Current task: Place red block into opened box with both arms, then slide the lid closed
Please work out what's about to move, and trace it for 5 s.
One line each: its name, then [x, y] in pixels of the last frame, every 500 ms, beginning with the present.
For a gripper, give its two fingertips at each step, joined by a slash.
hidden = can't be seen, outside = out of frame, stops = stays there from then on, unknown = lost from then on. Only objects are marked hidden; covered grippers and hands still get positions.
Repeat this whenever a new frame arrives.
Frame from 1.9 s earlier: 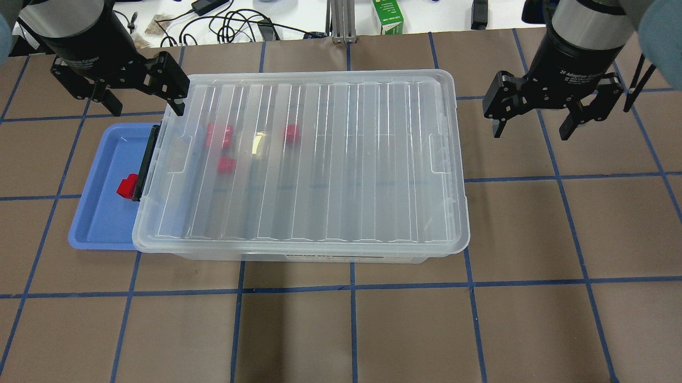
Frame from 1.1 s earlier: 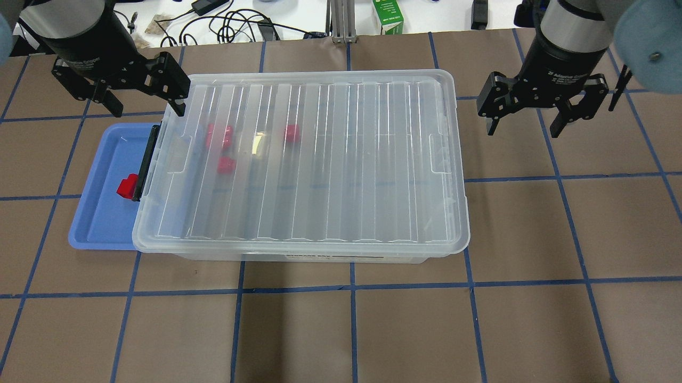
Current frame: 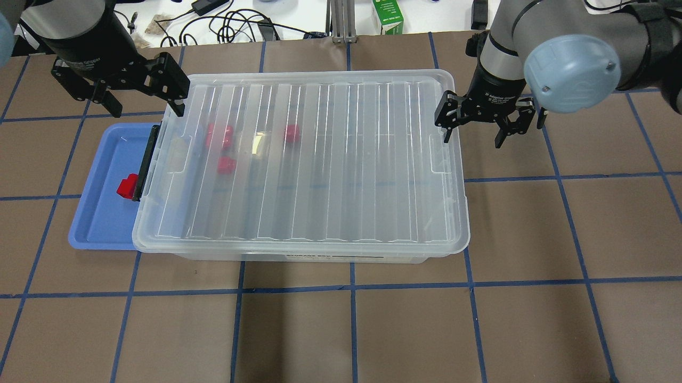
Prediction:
clear plastic lid: [306, 163] [306, 163] [310, 162] [319, 160] [337, 160] [354, 160] [372, 160] [388, 160] [399, 159] [407, 159] [411, 159]
robot's right gripper: [447, 139]/[494, 144] [445, 151]/[491, 155] [448, 149]/[493, 153] [458, 145]/[503, 149] [477, 141]/[522, 145] [491, 142]/[537, 143] [511, 141]/[557, 142] [527, 141]/[573, 141] [539, 141]/[585, 141] [550, 141]/[596, 141] [553, 134]/[601, 135]

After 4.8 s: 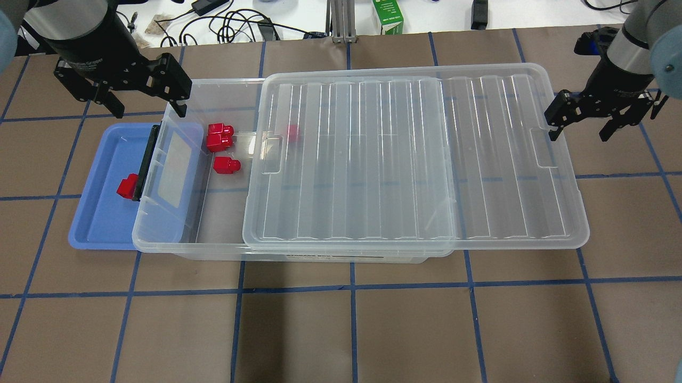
red block: [128, 186] [128, 186] [128, 186] [128, 186] [128, 186] [128, 186] [128, 186] [111, 171] [93, 155] [112, 132] [176, 148]
robot's left gripper: [124, 114]/[182, 112] [112, 114]/[170, 113] [47, 141]/[97, 142] [53, 177]/[90, 183] [86, 186]/[116, 192] [97, 188]/[128, 191] [109, 192]/[136, 193] [117, 188]/[128, 188] [92, 168]/[105, 169] [103, 140]/[118, 142] [177, 155]/[192, 155]
robot's right gripper: [551, 137]/[598, 138] [559, 129]/[610, 130] [567, 132]/[626, 130] [565, 145]/[625, 143] [555, 146]/[614, 147] [531, 148]/[589, 144] [529, 148]/[587, 145] stops

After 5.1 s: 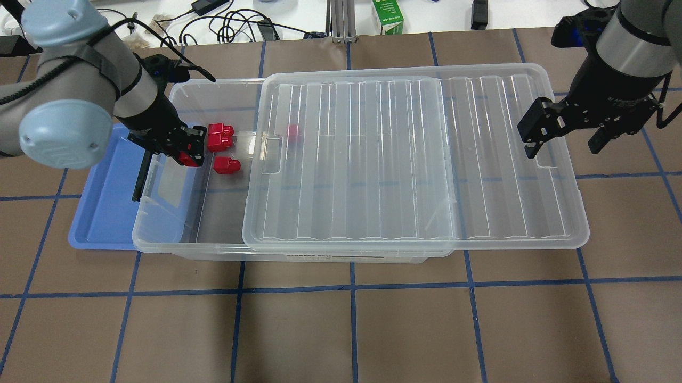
red block: [191, 153] [202, 166] [214, 179] [224, 190] [228, 198] stops
robot's left gripper: [185, 161]/[200, 162] [202, 180]/[216, 181] [212, 191]/[226, 191] [217, 199]/[231, 199] [220, 204]/[233, 204] [206, 194]/[238, 195] [188, 167]/[228, 168] [152, 125]/[202, 128] [131, 119]/[185, 122] [136, 133]/[189, 136] [138, 129]/[191, 131]
robot's right gripper: [529, 153]/[587, 149] [529, 153]/[587, 149] [529, 154]/[586, 150] [528, 154]/[586, 150] [528, 154]/[586, 150] [528, 154]/[585, 150] [540, 151]/[598, 149] [572, 135]/[630, 137] [576, 131]/[629, 130] [582, 146]/[632, 145] [573, 154]/[622, 153]

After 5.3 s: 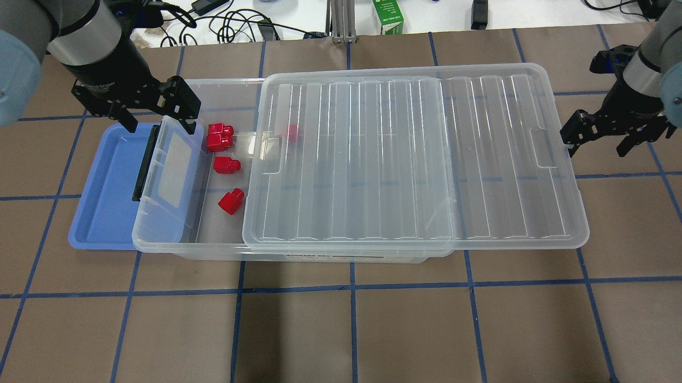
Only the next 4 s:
clear plastic lid: [411, 159] [390, 159] [357, 160] [326, 163] [313, 164] stops
robot's right gripper: [568, 153]/[616, 153] [547, 152]/[594, 150] [511, 152]/[556, 150] [480, 156]/[526, 153] [470, 158]/[515, 155] [478, 134]/[526, 131] [493, 114]/[548, 113] [481, 131]/[537, 130] [476, 133]/[532, 132]

